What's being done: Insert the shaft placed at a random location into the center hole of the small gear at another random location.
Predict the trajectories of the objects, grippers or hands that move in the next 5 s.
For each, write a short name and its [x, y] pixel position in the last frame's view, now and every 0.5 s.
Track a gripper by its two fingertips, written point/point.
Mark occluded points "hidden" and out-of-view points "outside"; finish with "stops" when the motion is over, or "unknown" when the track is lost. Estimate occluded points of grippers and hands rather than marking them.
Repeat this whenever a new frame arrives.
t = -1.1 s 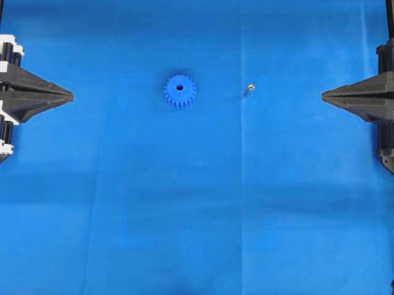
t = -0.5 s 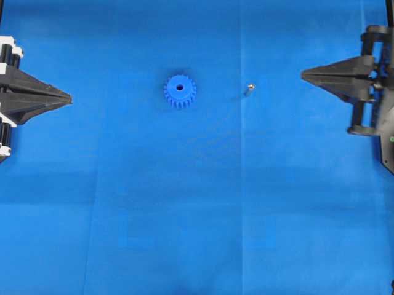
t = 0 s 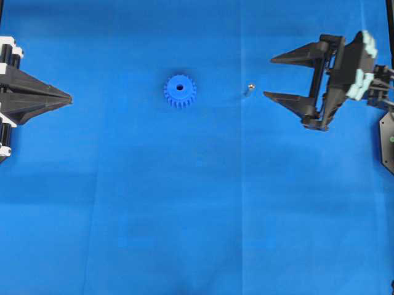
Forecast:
small metal shaft: [249, 90] [249, 90] [249, 90] [250, 88] [250, 82] [236, 77] [201, 73] [179, 75] [179, 78] stops
robot's right gripper: [263, 94]/[271, 64] [243, 98]/[253, 72] [243, 98]/[252, 76] [246, 92]/[248, 89] [249, 82]/[250, 79] [237, 78]/[239, 75] [191, 74]/[192, 70] [172, 73]/[173, 70] [173, 80]/[174, 77] [173, 81]/[174, 78] [172, 74]/[174, 70]

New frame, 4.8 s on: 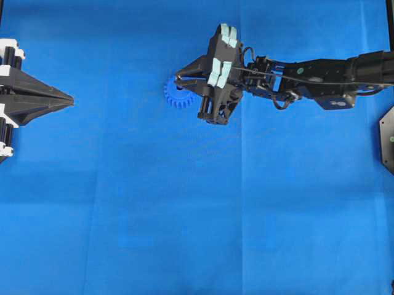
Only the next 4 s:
robot's right gripper: [173, 80]/[174, 77] [173, 72]/[174, 68] [173, 83]/[174, 80] [172, 84]/[173, 80] [175, 89]/[176, 86] [175, 90]/[176, 86] [169, 103]/[181, 72] [169, 100]/[180, 71] [168, 90]/[180, 58]

